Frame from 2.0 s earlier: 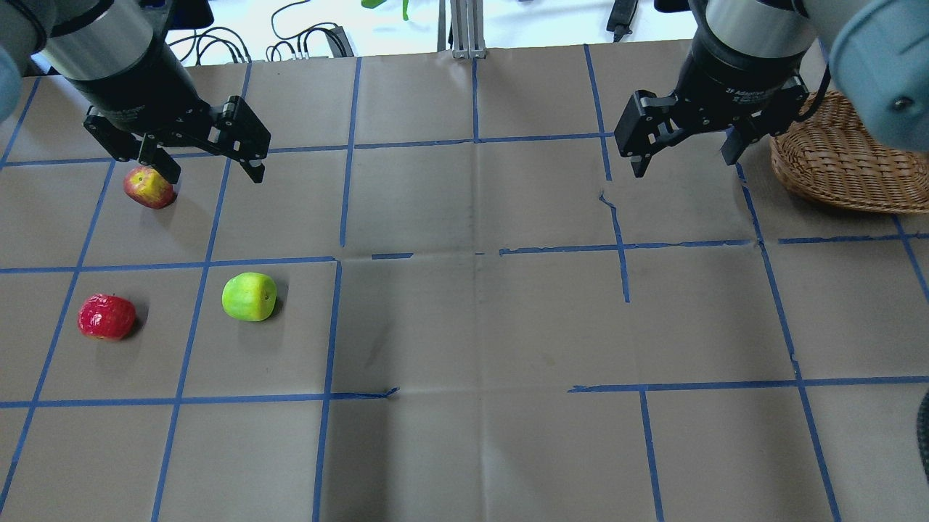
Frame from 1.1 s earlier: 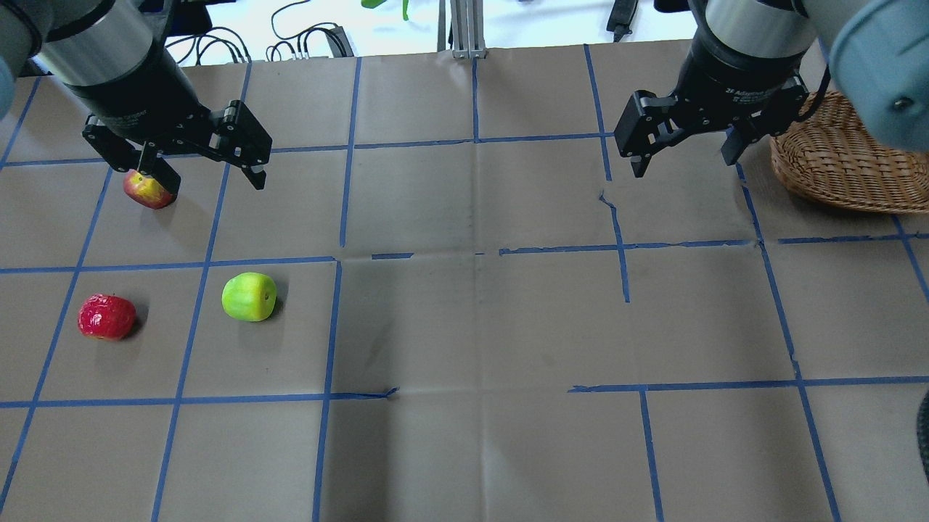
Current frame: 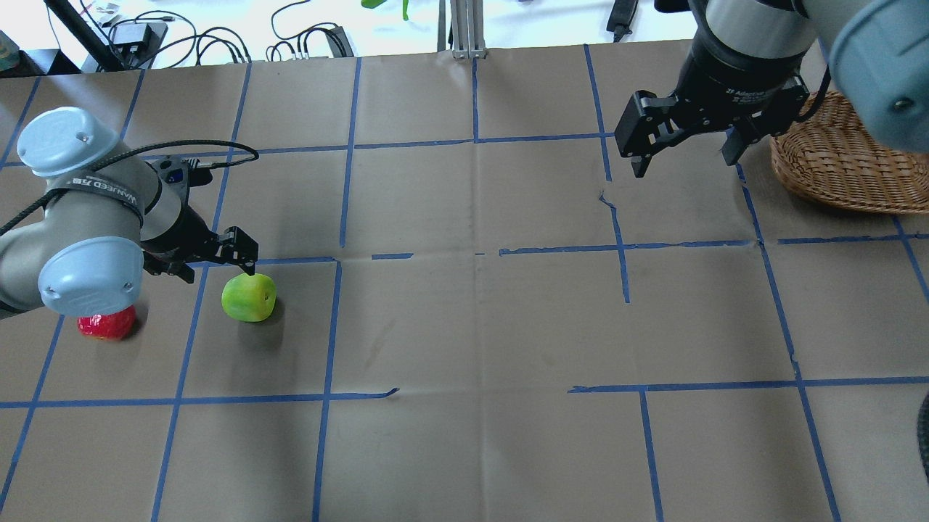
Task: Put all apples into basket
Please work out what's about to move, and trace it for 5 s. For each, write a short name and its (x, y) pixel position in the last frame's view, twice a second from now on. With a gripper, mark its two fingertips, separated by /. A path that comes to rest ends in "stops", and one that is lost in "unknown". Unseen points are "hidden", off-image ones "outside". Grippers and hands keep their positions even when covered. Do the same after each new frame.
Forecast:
green apple: (250, 297) (250, 297) (250, 297) (258, 287) (312, 231) (422, 233) (474, 238) stops
robot's left gripper: (199, 277)/(254, 270) (212, 289)/(264, 281) (221, 298)/(269, 291) (234, 292)/(271, 286) (296, 229)/(337, 228) (421, 226)/(460, 229) (453, 236)/(493, 241) (444, 206)/(496, 211) (291, 160)/(356, 157) (66, 217)/(132, 218) (37, 278)/(93, 284)
robot's right gripper: (639, 170)/(722, 159) (639, 170)/(722, 159) (639, 170)/(722, 160) (639, 170)/(722, 159) (639, 170)/(722, 159) (639, 169)/(723, 159) (639, 169)/(723, 159) (637, 173)/(720, 162) (611, 170)/(687, 165) (532, 166)/(597, 167) (462, 192)/(518, 196)

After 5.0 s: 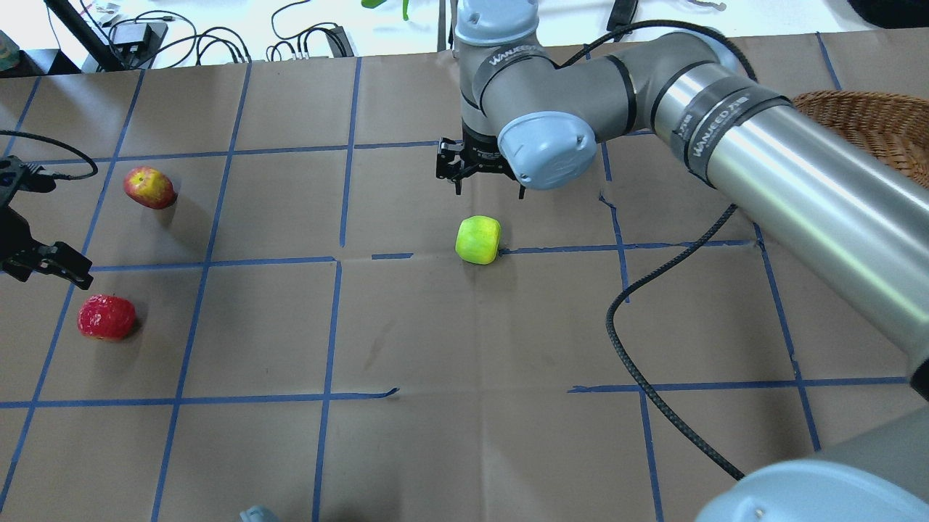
green apple: (478, 239) (478, 239) (478, 239) (499, 217) (610, 154) (782, 130) (900, 135) (910, 146) (919, 158) (926, 167) (926, 167)
red apple: (107, 316) (107, 316) (107, 316) (105, 316) (107, 305) (221, 258) (399, 241) (429, 240) (458, 240) (483, 239) (486, 239)
robot's left gripper: (34, 276)/(91, 283) (78, 284)/(126, 291) (89, 297)/(135, 305) (82, 320)/(128, 326) (91, 310)/(132, 314) (200, 260)/(246, 263) (377, 242)/(423, 245) (464, 227)/(506, 232) (461, 234)/(502, 241) (455, 225)/(505, 232) (359, 152)/(416, 151)
robot's right gripper: (464, 190)/(521, 195) (455, 217)/(507, 221) (458, 232)/(506, 237) (472, 212)/(510, 215) (591, 150)/(633, 153) (766, 124)/(810, 119) (883, 132)/(925, 125) (921, 153)/outside (923, 155)/outside outside (867, 112)/(922, 101)

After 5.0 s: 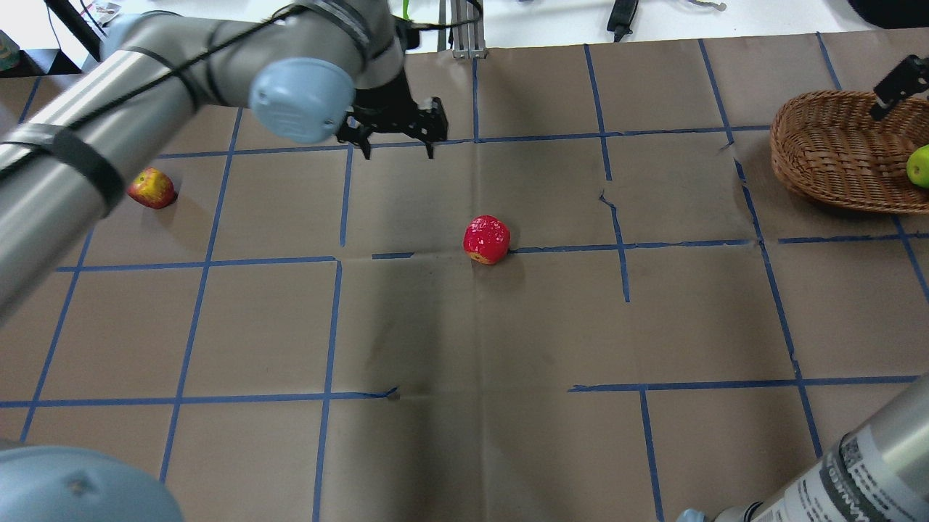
red apple: (486, 239) (486, 239) (486, 239) (486, 239) (490, 240) (494, 235) (529, 210) (663, 156) (814, 139) (888, 140) (880, 144)
red and yellow apple: (149, 187) (149, 187) (149, 187) (149, 187) (149, 187) (148, 184) (163, 168) (261, 146) (412, 182) (474, 218) (470, 222)
robot's left gripper: (372, 157)/(429, 155) (156, 131)/(212, 131) (83, 157)/(129, 164) (101, 168)/(143, 174) (117, 178)/(158, 181) (124, 186)/(163, 188) (141, 171)/(169, 173) (250, 140)/(283, 141) (411, 188)/(447, 189) (462, 216)/(494, 218) (449, 219)/(486, 223)
robot's right gripper: (876, 115)/outside (701, 100)/(761, 93) (538, 141)/(597, 147) (480, 205)/(531, 223) (472, 226)/(519, 246) (474, 228)/(513, 245) (499, 202)/(539, 214) (650, 143)/(694, 147) (803, 134)/(847, 130) (871, 139)/(913, 131) (873, 150)/(918, 141)

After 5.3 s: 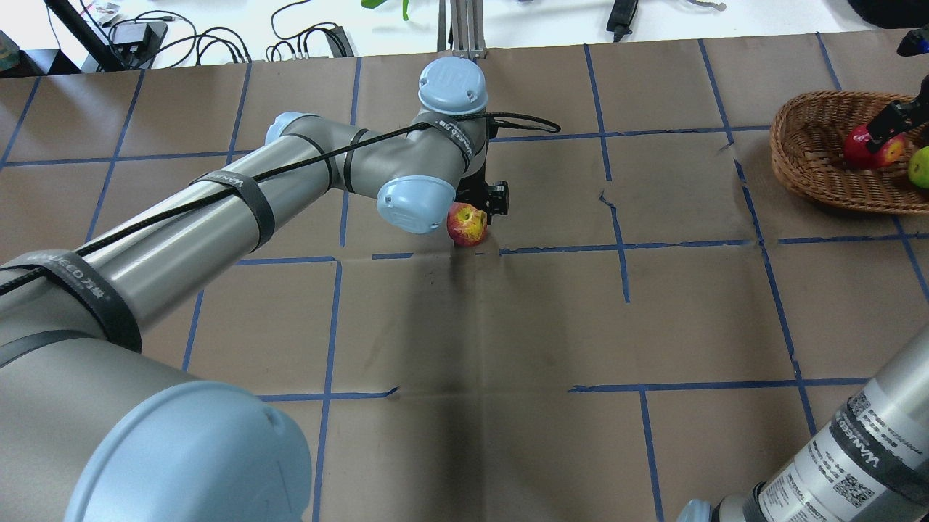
red apple: (875, 146) (870, 138) (870, 129) (871, 126) (871, 126) (871, 126) hidden hidden hidden (871, 126) (871, 126)
red and yellow apple: (467, 223) (467, 223) (467, 223) (467, 223) (467, 223) (467, 223) (528, 178) (612, 134) (764, 121) (841, 125) (837, 147)
robot's left gripper: (439, 212)/(486, 218) (410, 170)/(466, 174) (295, 124)/(364, 120) (215, 147)/(290, 140) (193, 203)/(269, 196) (182, 193)/(260, 188) stops
robot's right gripper: (876, 147)/(927, 137) (833, 127)/(887, 117) (659, 117)/(717, 114) (514, 153)/(570, 158) (448, 189)/(499, 197) (442, 218)/(489, 224) (463, 197)/(496, 202) (604, 127)/(641, 128) (776, 110)/(813, 101) (838, 134)/(870, 123) (823, 161)/(858, 150)

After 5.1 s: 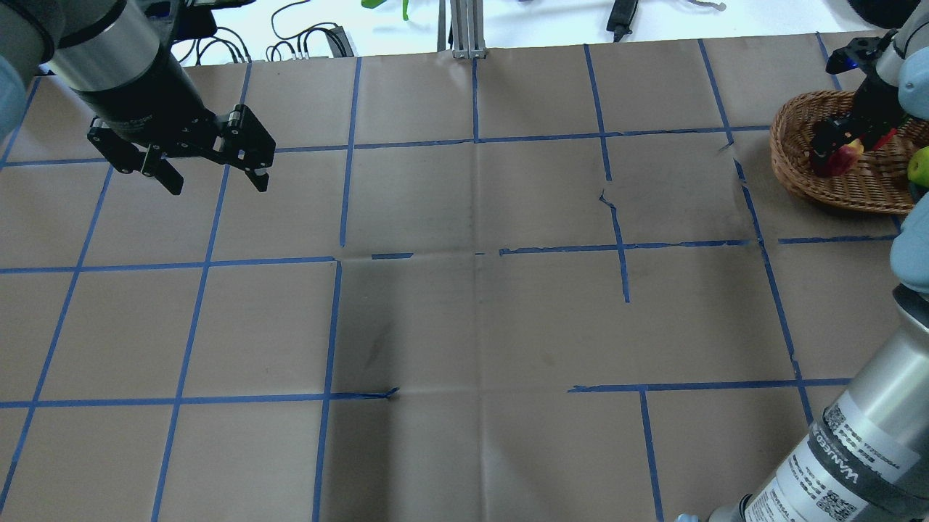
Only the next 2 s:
robot's right gripper: (822, 160)/(864, 147) (825, 133)/(877, 116) (743, 121)/(815, 110) (644, 145)/(726, 147) (628, 146)/(709, 152)

